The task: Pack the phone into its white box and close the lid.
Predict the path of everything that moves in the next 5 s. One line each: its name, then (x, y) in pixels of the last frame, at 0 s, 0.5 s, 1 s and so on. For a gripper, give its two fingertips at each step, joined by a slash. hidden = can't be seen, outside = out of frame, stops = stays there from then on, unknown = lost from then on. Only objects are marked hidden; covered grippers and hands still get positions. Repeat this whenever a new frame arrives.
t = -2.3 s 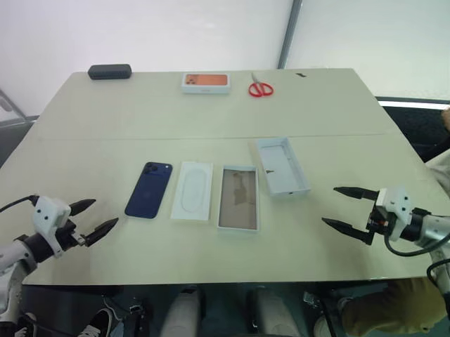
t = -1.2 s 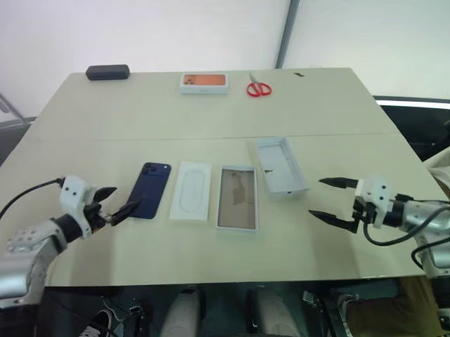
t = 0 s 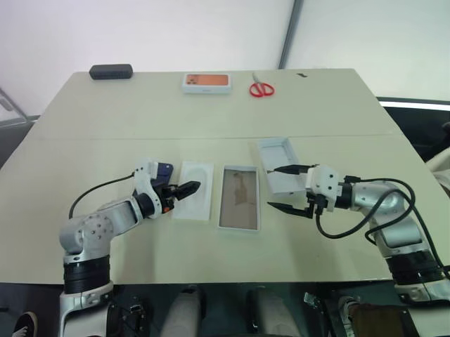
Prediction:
white insert tray: (193, 191) (197, 192) (202, 193) (201, 189) (197, 183) (192, 168) (203, 164) (210, 165) (210, 171) (211, 176) (212, 178)
white box base: (239, 199) (240, 199) (242, 199) (241, 198) (238, 197) (236, 194) (219, 184) (213, 180) stops
left gripper: (200, 183)/(191, 190) (197, 187)/(189, 192) (193, 191)/(188, 196) (190, 188)/(186, 192) (186, 183)/(182, 187) (181, 169)/(178, 172) (191, 166)/(188, 169) (198, 167)/(195, 171) (199, 172)/(196, 182) (205, 171)/(196, 185) (196, 160)/(178, 167)
right gripper: (274, 169)/(266, 203) (273, 169)/(266, 202) (273, 168)/(266, 202) (262, 183)/(258, 209) (245, 205)/(243, 219) (229, 222)/(229, 226) (216, 198)/(212, 214) (233, 177)/(228, 203) (252, 165)/(244, 193) (253, 161)/(244, 189) (241, 159)/(234, 179)

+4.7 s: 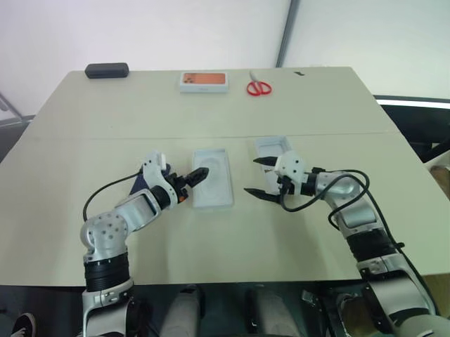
white insert tray: (212, 178) (212, 178) (215, 178) (219, 177) (218, 178) (218, 178) (211, 178) (206, 179) (201, 180) stops
white box base: (213, 179) (213, 179) (215, 179) (219, 178) (218, 179) (218, 180) (211, 180) (206, 181) (201, 181) stops
left gripper: (209, 169)/(195, 183) (187, 159)/(167, 163) (168, 164)/(149, 167) (170, 164)/(150, 167) (177, 163)/(155, 166) (178, 164)/(155, 167) (179, 165)/(156, 168) (174, 166)/(154, 170) (146, 168)/(138, 178) (134, 187)/(129, 194) (143, 191)/(133, 197)
right gripper: (252, 160)/(243, 188) (230, 161)/(225, 176) (201, 172)/(201, 174) (210, 173)/(210, 176) (200, 157)/(199, 159) (243, 182)/(243, 184) (228, 191)/(228, 193) (215, 191)/(215, 193) (185, 167)/(184, 169) (156, 193)/(156, 197) (155, 194)/(155, 198)

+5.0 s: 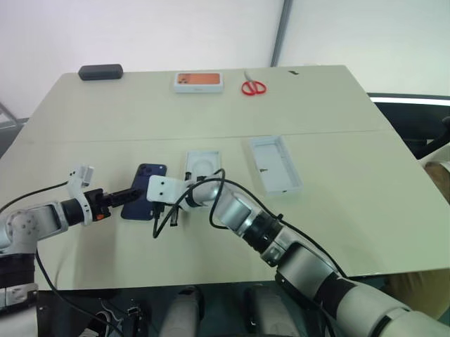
dark blue phone: (144, 192) (148, 191) (153, 190) (155, 190) (152, 189) (150, 189) (149, 188) (150, 179) (159, 167) (165, 157) (167, 157)
left gripper: (143, 191)/(133, 197) (147, 190)/(136, 196) (152, 188)/(141, 195) (155, 190)/(144, 197) (156, 193)/(147, 199) (154, 198)/(148, 201) (152, 196)/(147, 200) (154, 187)/(149, 192) (163, 175)/(158, 180) (170, 164)/(165, 170) (173, 164)/(168, 170)
right gripper: (155, 194)/(155, 198) (160, 194)/(159, 198) (167, 194)/(166, 197) (169, 194)/(168, 197) (166, 194)/(166, 197) (165, 193)/(164, 197) (163, 190)/(163, 194) (172, 184)/(172, 192) (191, 194)/(191, 204) (205, 201)/(205, 213) (200, 204)/(199, 217)

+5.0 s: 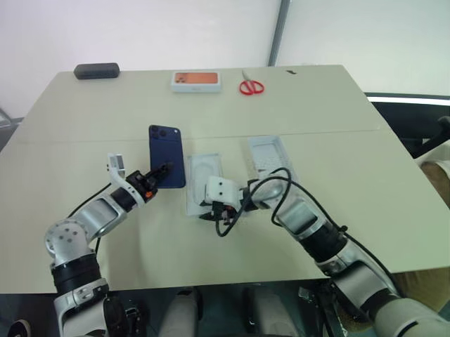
dark blue phone: (167, 157) (162, 152) (176, 161) (189, 169) (197, 173) (198, 176) (197, 179) (199, 180) (200, 180) (201, 180) (220, 174)
white box base: (205, 185) (198, 187) (198, 185) (198, 182) (198, 182) (198, 182) (198, 182) (199, 182) (200, 182) (201, 182) (220, 176)
white box lid with phone picture: (275, 166) (275, 166) (275, 166) (275, 166) (275, 166) (275, 166) (275, 166) (275, 166) (275, 166) (275, 166) (284, 166)
left gripper: (173, 164)/(168, 170) (168, 161)/(163, 166) (181, 169)/(176, 175) (195, 177)/(189, 183) (200, 172)/(190, 185) (202, 171)/(186, 187) (190, 169)/(177, 180) (180, 167)/(173, 175) (182, 176)/(177, 182) (183, 185)/(181, 190) (202, 176)/(200, 180)
right gripper: (200, 204)/(199, 217) (191, 206)/(190, 218) (211, 189)/(206, 208) (231, 172)/(221, 199) (232, 169)/(222, 195) (233, 166)/(221, 192) (230, 167)/(221, 188) (226, 171)/(220, 183) (224, 177)/(221, 185) (222, 183)/(221, 186) (238, 180)/(237, 183)

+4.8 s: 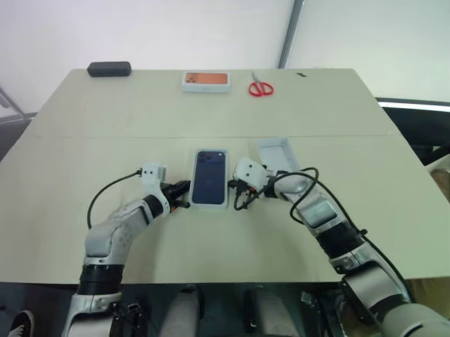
dark blue phone: (210, 178) (235, 168) (243, 171) (242, 172) stops
white box base: (210, 180) (235, 169) (243, 173) (242, 175) stops
white box lid with phone picture: (282, 167) (287, 165) (291, 163) (290, 162) (289, 162) (289, 162) (289, 162) (290, 162) (289, 161) (288, 161) (288, 158)
left gripper: (191, 182)/(190, 186) (218, 167)/(216, 170) (226, 175)/(224, 178) (225, 176)/(223, 180) (221, 176)/(220, 179) (213, 176)/(206, 176) (207, 171)/(190, 160) (204, 177)/(186, 158) (208, 178)/(190, 159) (208, 179)/(189, 163) (206, 180)/(187, 163)
right gripper: (229, 182)/(228, 185) (252, 176)/(251, 179) (261, 173)/(261, 176) (260, 174)/(261, 177) (258, 176)/(258, 179) (262, 173)/(259, 181) (278, 165)/(266, 181) (277, 156)/(264, 180) (278, 154)/(267, 180) (277, 157)/(267, 179) (275, 158)/(269, 171)

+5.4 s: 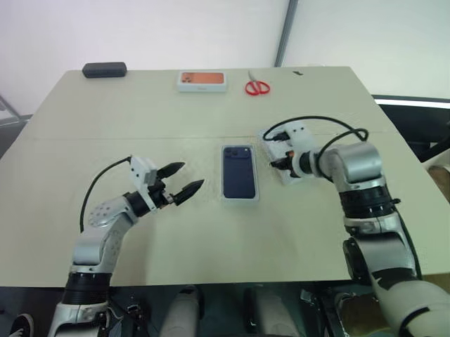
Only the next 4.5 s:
white box lid with phone picture: (288, 154) (252, 145) (222, 143) (212, 145) (201, 151) (199, 163) (209, 161) (221, 164) stops
left gripper: (205, 180)/(185, 163) (200, 171)/(179, 155) (192, 162)/(176, 152) (182, 158)/(177, 156) (181, 157)/(178, 157) (187, 159)/(185, 159) (202, 165)/(200, 164) (213, 166)/(211, 164) (208, 163)/(206, 162) (188, 158)/(186, 157)
right gripper: (274, 159)/(270, 164) (246, 154)/(241, 153) (220, 154)/(214, 150) (210, 154)/(204, 150) (199, 161)/(193, 157) (198, 170)/(192, 165) (210, 163)/(203, 157) (235, 161)/(227, 157) (262, 147)/(250, 156) (247, 160)/(246, 173)

